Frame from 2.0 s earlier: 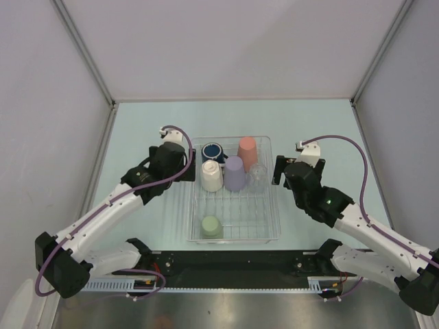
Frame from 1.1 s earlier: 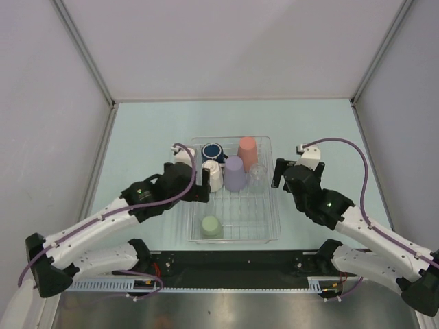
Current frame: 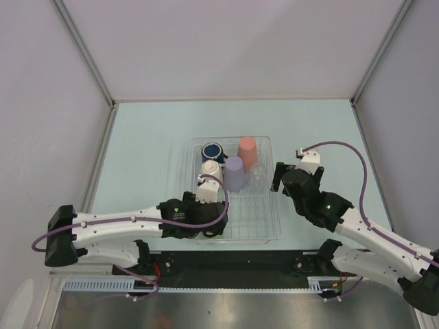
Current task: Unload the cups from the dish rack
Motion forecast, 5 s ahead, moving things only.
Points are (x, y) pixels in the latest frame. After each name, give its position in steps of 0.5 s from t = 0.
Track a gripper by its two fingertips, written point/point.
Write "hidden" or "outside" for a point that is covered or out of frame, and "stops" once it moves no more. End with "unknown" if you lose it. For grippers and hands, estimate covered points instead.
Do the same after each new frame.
green cup: hidden hidden hidden hidden (196, 173) (216, 177) (229, 176) (236, 173) (239, 173) (242, 172) (248, 170)
robot's left gripper: (196, 214)/(220, 221) (205, 219)/(218, 223) (203, 218)/(218, 223) (200, 190)/(217, 194) (182, 161)/(199, 162) (202, 160)/(215, 164) (212, 164)/(221, 168) (223, 160)/(229, 164) (228, 161)/(231, 165) (230, 163)/(233, 167) (232, 163)/(235, 167)
robot's right gripper: (276, 176)/(302, 179) (276, 177)/(302, 180) (276, 178)/(302, 180) (277, 177)/(303, 179) (275, 168)/(300, 171) (254, 166)/(271, 165) (253, 170)/(260, 167) (249, 173)/(255, 170) (245, 170)/(249, 168) (242, 173)/(243, 171) (243, 175)/(243, 174)

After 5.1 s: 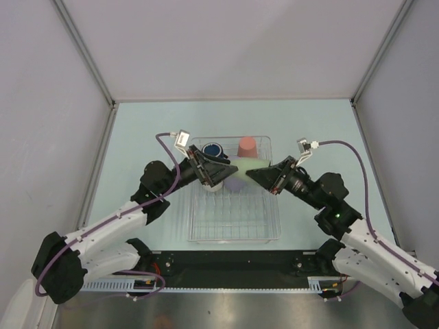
green cup: (250, 169) (293, 148) (321, 128) (329, 130) (331, 136) stops
robot's left gripper: (230, 161)/(236, 166) (202, 147)/(220, 146) (172, 171)/(194, 164) (174, 178)/(197, 172) (179, 181)/(202, 176) (180, 182)/(203, 176) (176, 177)/(199, 171) (181, 159)/(205, 157) (212, 157)/(236, 162) (220, 158)/(243, 163) (225, 165)/(246, 170)
robot's right gripper: (247, 171)/(248, 171) (294, 134)/(296, 135) (317, 114)/(318, 114) (323, 120)/(324, 121) (326, 131)/(327, 132) (323, 128)/(329, 133) (309, 87)/(329, 100) (280, 139)/(303, 149) (275, 149)/(300, 156) (275, 151)/(300, 157) (278, 152)/(302, 159)

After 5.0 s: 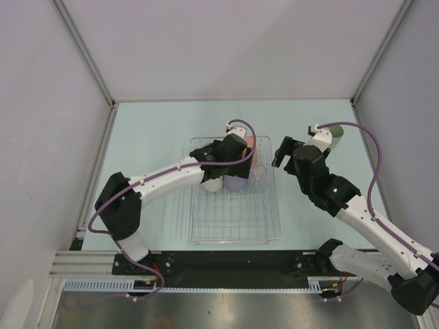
purple cup: (235, 173) (235, 173) (232, 162) (229, 141) (235, 147) (242, 159) (242, 162) (236, 155) (234, 152) (235, 153) (243, 154)
robot's left gripper: (224, 165)/(246, 170) (228, 166)/(243, 170) (229, 156)/(245, 160) (218, 134)/(235, 137) (218, 142)/(227, 143) (227, 154)/(230, 154) (228, 155)/(230, 156) (220, 149)/(226, 149) (219, 146)/(224, 147) (219, 149)/(223, 150) (222, 150)/(224, 150)
robot's right gripper: (277, 152)/(302, 158) (278, 155)/(302, 161) (280, 154)/(304, 160) (283, 151)/(307, 158) (271, 147)/(288, 152) (262, 151)/(269, 152) (254, 152)/(259, 153) (253, 160)/(261, 159) (246, 163)/(255, 163) (239, 159)/(243, 158) (242, 158)/(242, 158)

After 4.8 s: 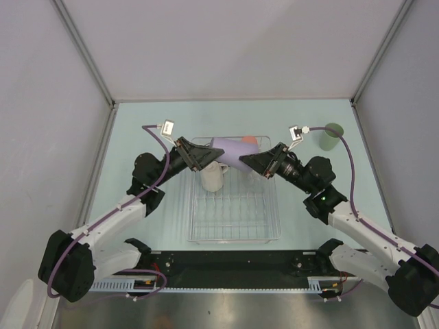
purple cup: (235, 154) (254, 156) (299, 139) (329, 147) (342, 153) (342, 157) stops
robot's left gripper: (220, 149)/(223, 150) (220, 152)/(226, 152) (213, 150)/(226, 145) (193, 174)/(210, 165) (189, 180)/(207, 171) (190, 181)/(207, 173) (191, 183)/(209, 175) (194, 187)/(212, 178) (194, 186)/(213, 178) (190, 176)/(210, 170) (205, 142)/(229, 142)
robot's right gripper: (241, 158)/(242, 157) (249, 162)/(250, 162) (297, 138)/(297, 138) (318, 142)/(319, 143) (334, 146)/(334, 147) (336, 153)/(336, 154) (335, 149)/(336, 149) (332, 147)/(335, 151) (337, 139)/(341, 144) (310, 126)/(321, 135) (267, 147)/(288, 152)

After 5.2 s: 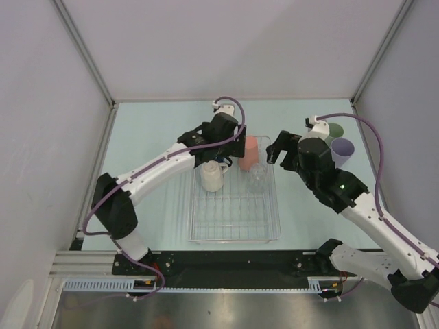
salmon pink cup: (248, 153) (248, 153) (249, 153) (249, 151) (240, 149) (228, 154) (235, 154) (236, 156) (238, 158) (271, 154) (313, 154)
robot's left gripper: (217, 146)/(241, 148) (235, 137)/(258, 140) (240, 144)/(262, 148) (244, 144)/(259, 147) (228, 128)/(244, 129) (212, 146)/(221, 144) (220, 145)/(223, 147) (221, 147)/(223, 148) (221, 148)/(223, 148) (223, 152)/(230, 150) (212, 156)/(223, 153)
robot's right gripper: (269, 147)/(292, 152) (272, 147)/(298, 151) (274, 148)/(299, 153) (276, 150)/(297, 154) (282, 149)/(307, 158) (265, 149)/(279, 152) (256, 156)/(265, 156) (243, 158)/(247, 158) (238, 159)/(239, 159) (273, 149)/(273, 149) (311, 137)/(311, 137)

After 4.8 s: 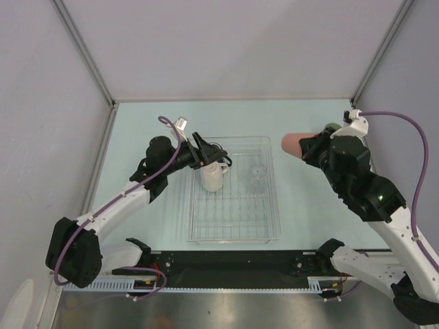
salmon pink cup: (303, 146) (330, 168) (347, 182) (345, 182) (344, 179) (344, 179) (343, 177) hidden hidden (342, 177) (342, 177)
robot's left gripper: (216, 156)/(226, 152) (207, 164)/(218, 159) (206, 171)/(218, 167) (205, 174)/(218, 170) (205, 175)/(217, 170) (204, 176)/(217, 171) (205, 176)/(219, 171) (199, 158)/(218, 155) (194, 153)/(217, 153) (225, 158)/(248, 162) (241, 166)/(263, 171)
robot's right gripper: (303, 140)/(303, 140) (334, 153)/(334, 153) (345, 168)/(345, 168) (349, 168)/(349, 168) (343, 167)/(343, 167) (342, 165)/(344, 167) (336, 150)/(339, 154) (297, 134)/(319, 148) (257, 159)/(281, 162) (270, 153)/(294, 158) (271, 156)/(296, 160)

